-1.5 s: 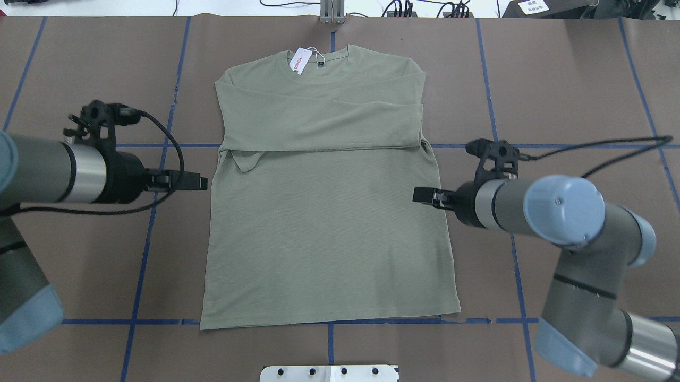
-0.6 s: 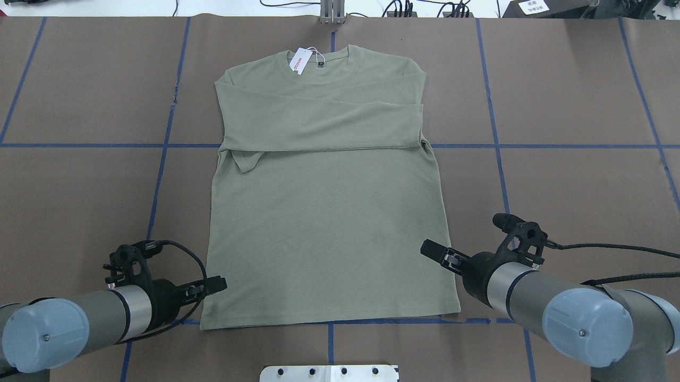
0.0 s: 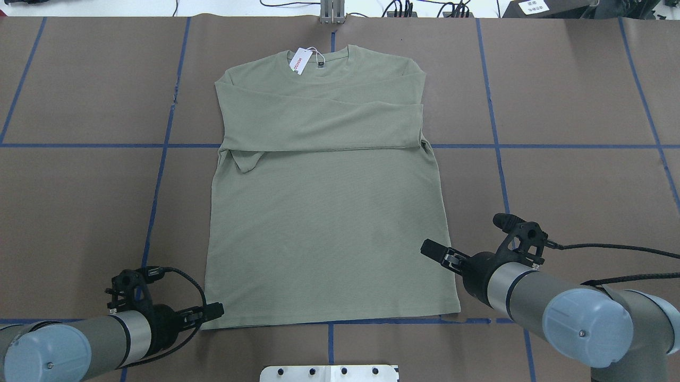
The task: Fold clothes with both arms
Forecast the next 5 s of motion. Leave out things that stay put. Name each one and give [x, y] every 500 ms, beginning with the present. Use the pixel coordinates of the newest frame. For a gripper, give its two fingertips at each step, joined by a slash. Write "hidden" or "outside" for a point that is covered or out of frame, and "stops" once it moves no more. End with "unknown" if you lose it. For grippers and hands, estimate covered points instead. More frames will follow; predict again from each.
robot's left gripper: [196, 315]/[223, 308] [199, 320]/[224, 314] [200, 322]/[224, 316] [202, 324]/[225, 318] [209, 323]/[219, 320] [219, 320]/[220, 320] [230, 317]/[231, 317] stops
robot's right gripper: [424, 245]/[460, 263] [424, 245]/[460, 262] [424, 245]/[460, 262] [424, 245]/[459, 262] [424, 246]/[459, 263] [425, 256]/[459, 272] [431, 282]/[459, 299] [442, 293]/[470, 308] [442, 296]/[468, 309] [442, 297]/[462, 307] [449, 297]/[450, 298]

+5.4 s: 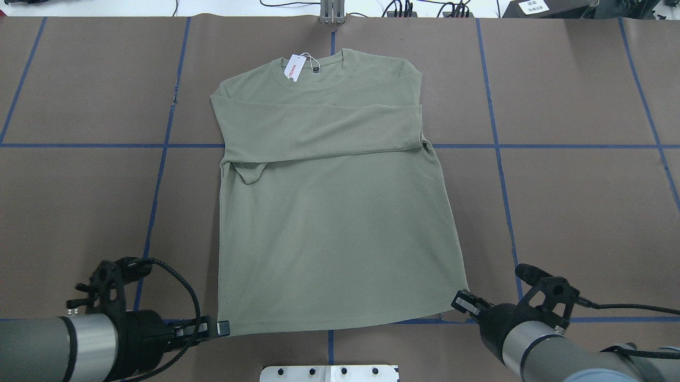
olive green shirt: [330, 196] [327, 240] [322, 206] [318, 188] [317, 182] stops
robot's left gripper: [229, 327]/[230, 326] [168, 341]/[169, 341] [191, 247]/[193, 247] [180, 148]/[181, 147] [190, 118]/[191, 118] [202, 131]/[203, 131] [210, 144]/[211, 144] [207, 143]/[218, 143] [180, 187]/[217, 189] [196, 237]/[227, 235] [208, 244]/[226, 242]
robot's right gripper: [462, 294]/[463, 295] [517, 300]/[519, 301] [480, 237]/[482, 238] [443, 153]/[444, 153] [419, 93]/[421, 94] [426, 79]/[427, 79] [419, 87]/[420, 87] [398, 92]/[416, 96] [387, 93]/[426, 100] stops

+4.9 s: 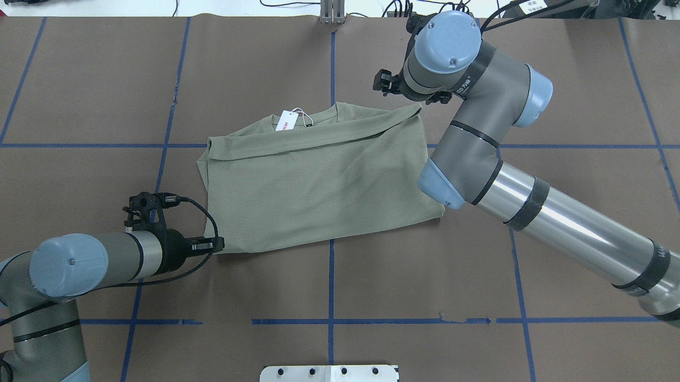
olive green shirt: [321, 179] [310, 174] [300, 168] [284, 156] [263, 138] stops
robot's left gripper: [206, 243]/[226, 242] [216, 243]/[217, 243] [187, 211]/[188, 211] [157, 122]/[158, 122] [167, 59]/[168, 60] [166, 49]/[182, 54] [149, 65]/[183, 77] [147, 71]/[181, 82] stops
robot's right gripper: [386, 92]/[425, 100] [386, 92]/[425, 100] [388, 92]/[426, 100] [387, 93]/[425, 101] [384, 93]/[423, 102] [360, 101]/[398, 111] [321, 98]/[346, 108] [319, 116]/[343, 125] [322, 124]/[345, 131] [322, 126]/[343, 133] [323, 128]/[340, 133]

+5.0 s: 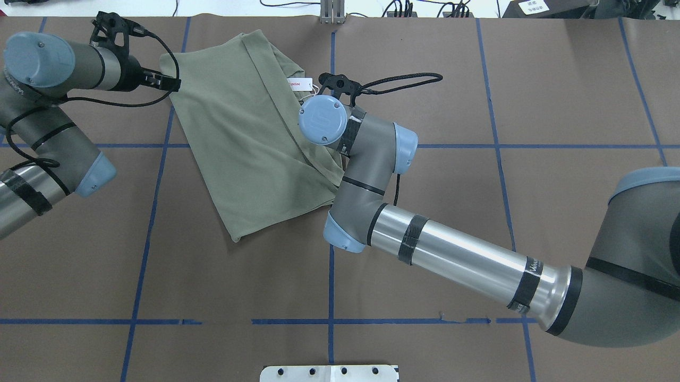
olive green shirt: [259, 135] [259, 135] [259, 135] [267, 142] [299, 171] [324, 190] [330, 194] stops
robot's right gripper: [323, 128]/[340, 133] [324, 129]/[339, 133] [331, 129]/[331, 129] [338, 142]/[338, 142] [373, 201]/[373, 201] [402, 228]/[402, 228] [407, 222]/[414, 223] [371, 211]/[407, 213] [344, 217]/[384, 214] [351, 222]/[389, 216] [365, 219]/[402, 210]

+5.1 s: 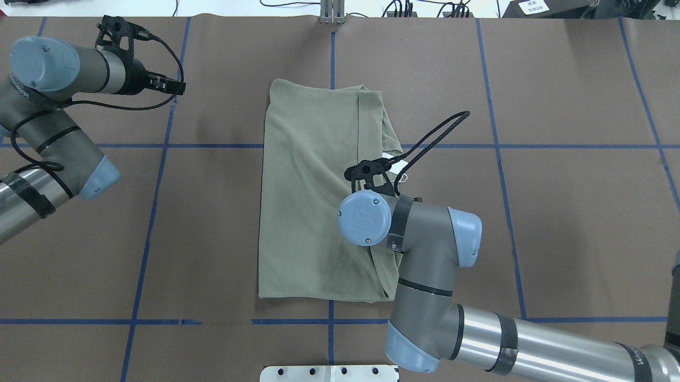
robot's left gripper: [151, 76]/[184, 88] [153, 78]/[186, 89] [154, 78]/[187, 90] [154, 78]/[188, 89] [154, 79]/[187, 90] [154, 81]/[187, 92] [154, 82]/[187, 93] [156, 84]/[189, 95] [166, 88]/[199, 96] [199, 130]/[231, 131] [227, 211]/[258, 208]
robot's right gripper: [371, 217]/[408, 207] [410, 217]/[448, 203] [424, 217]/[462, 204] [383, 191]/[423, 182] [353, 146]/[391, 140] [364, 145]/[397, 140] [371, 149]/[401, 144] [410, 144]/[439, 136] [428, 139]/[460, 131] [400, 140]/[439, 140] [383, 185]/[424, 196]

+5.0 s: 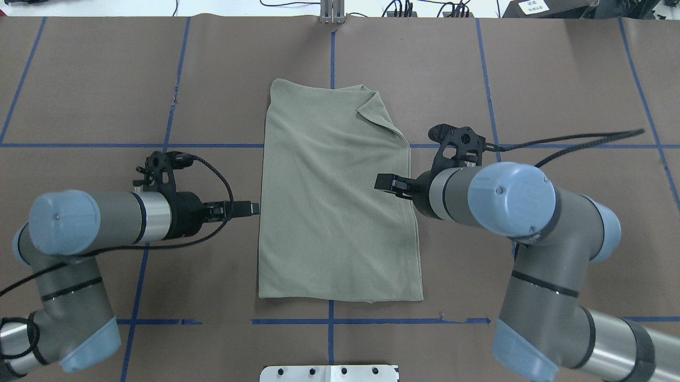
robot's left gripper: [227, 210]/[258, 207] [239, 275]/[267, 265] [247, 291]/[272, 280] [259, 298]/[283, 286] [263, 298]/[285, 287] [268, 296]/[284, 288] [277, 292]/[278, 291] stops
robot's right gripper: [383, 184]/[424, 196] [376, 210]/[414, 227] [379, 215]/[417, 231] [378, 218]/[415, 234] [377, 220]/[414, 235] [376, 223]/[413, 238] [371, 236]/[407, 252] [371, 266]/[406, 284] [367, 272]/[402, 290] [364, 269]/[398, 287] [360, 270]/[386, 284]

